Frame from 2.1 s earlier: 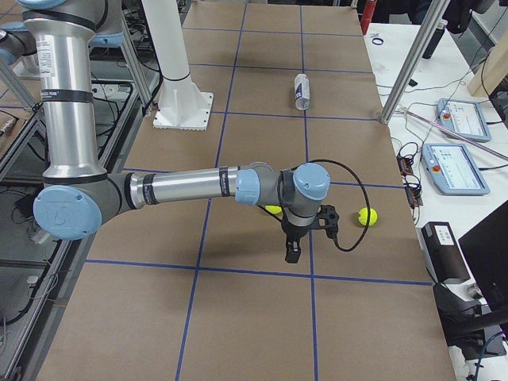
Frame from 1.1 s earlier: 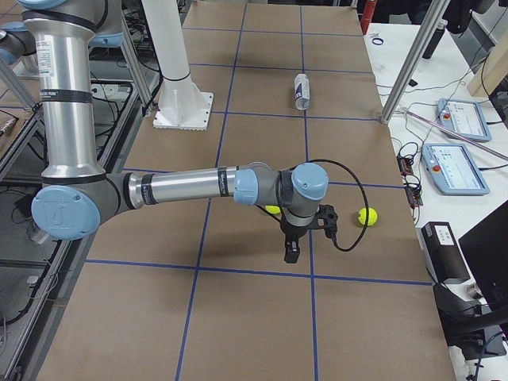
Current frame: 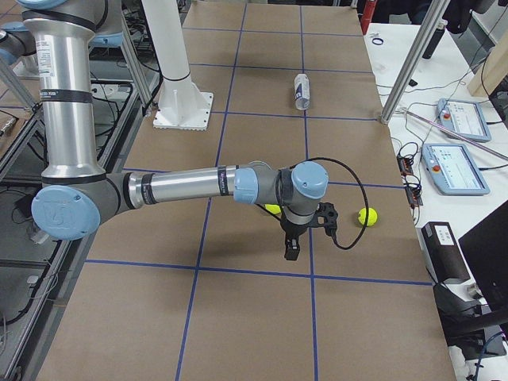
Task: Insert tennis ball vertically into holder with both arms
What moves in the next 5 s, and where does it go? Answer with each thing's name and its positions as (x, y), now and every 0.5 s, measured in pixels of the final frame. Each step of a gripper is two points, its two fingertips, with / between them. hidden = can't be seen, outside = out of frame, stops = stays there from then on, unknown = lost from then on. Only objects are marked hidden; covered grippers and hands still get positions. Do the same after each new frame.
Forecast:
robot's left gripper: outside outside (287, 1)/(281, 4) (292, 17)/(284, 19) (296, 33)/(285, 34) (293, 50)/(279, 51) (297, 68)/(280, 69) (301, 79)/(284, 82) (302, 85)/(284, 87) (301, 88)/(284, 88) (304, 91)/(287, 92)

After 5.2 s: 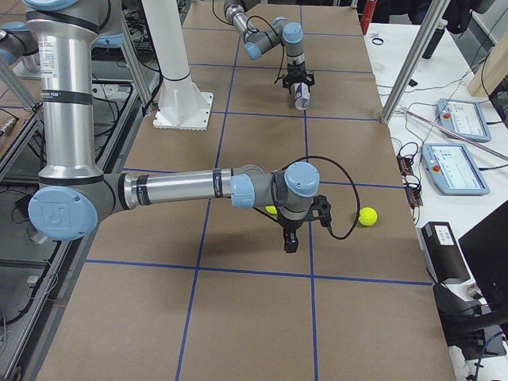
clear tennis ball can: (302, 91) (302, 91) (302, 91) (302, 91) (302, 92) (303, 92) (303, 93) (307, 90) (311, 87) (315, 84) (310, 87)
robot's left gripper: (307, 93)/(290, 94) (310, 96)/(293, 98) (310, 98)/(293, 100) (308, 100)/(291, 103) (311, 101)/(295, 104) (311, 102)/(295, 105) (311, 103)/(296, 105) (317, 101)/(302, 104) (328, 85)/(313, 92) (328, 77)/(313, 85) (322, 73)/(308, 82)

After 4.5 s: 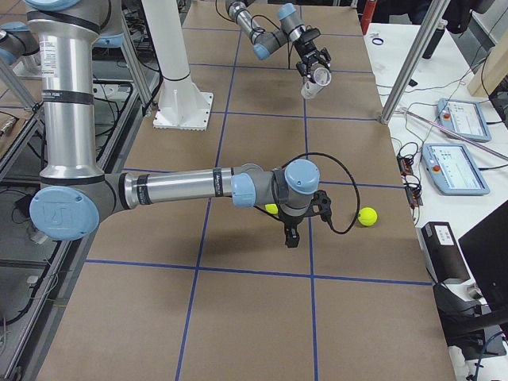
clear tennis ball can: (315, 83) (309, 87) (305, 90) (301, 93) (298, 95) (295, 97) stops
robot's left gripper: (328, 76)/(314, 84) (321, 74)/(307, 82) (314, 73)/(302, 81) (309, 75)/(297, 82) (304, 78)/(292, 85) (301, 80)/(289, 87) stops
robot's right gripper: (284, 217)/(289, 242) (285, 216)/(290, 241) (288, 208)/(291, 233) (291, 198)/(292, 221) (289, 196)/(291, 219) (286, 193)/(288, 215) (281, 188)/(284, 208) (274, 190)/(276, 210) (272, 193)/(274, 213) stops

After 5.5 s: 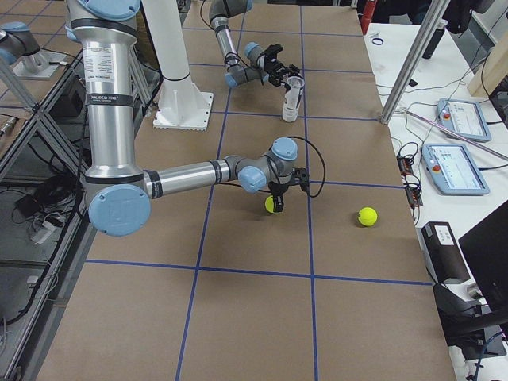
yellow tennis ball: (274, 205) (280, 185) (287, 163) (290, 125) (293, 91) (291, 82) (293, 77) (294, 75) (294, 79) (292, 94) (290, 110)
robot's right gripper: (274, 197)/(276, 211) (275, 191)/(276, 204) (289, 154)/(288, 167) (297, 107)/(294, 120) (294, 85)/(290, 97) (292, 76)/(288, 89) (294, 71)/(290, 84) (297, 70)/(293, 81) stops

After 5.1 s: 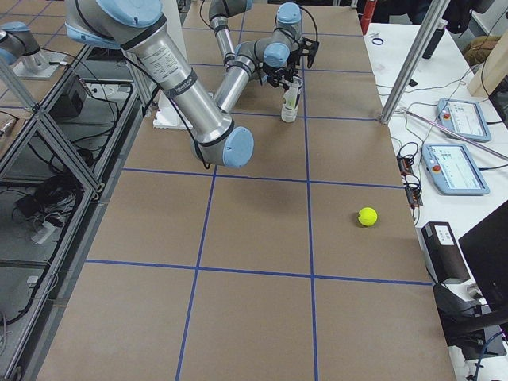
yellow tennis ball: (367, 217) (367, 217) (367, 217) (367, 217) (367, 217) (367, 217) (367, 217) (367, 217) (368, 217) (371, 209) (375, 201)
robot's right gripper: (297, 66)/(291, 82) (299, 69)/(292, 85) (319, 107)/(314, 123) (349, 164)/(348, 182) (367, 194)/(365, 212) (367, 201)/(365, 218) (366, 206)/(364, 223) (366, 208)/(364, 224) (365, 210)/(364, 226) (366, 213)/(366, 225) (372, 201)/(371, 213)

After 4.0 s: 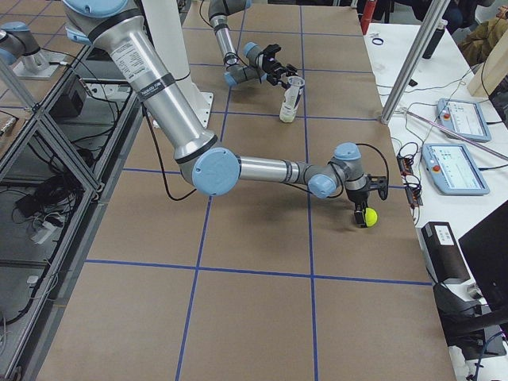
yellow tennis ball: (367, 217) (371, 209) (375, 201) (364, 180) (342, 146) (319, 113) (303, 91) (295, 80) (292, 77) (289, 74) (287, 72)
robot's right gripper: (365, 210)/(364, 226) (366, 213)/(366, 225) (372, 201)/(371, 213) (369, 178)/(367, 189) (348, 140)/(344, 151) (319, 103)/(312, 114) (302, 83)/(295, 94) (295, 75)/(288, 85) (289, 70)/(283, 81) stops

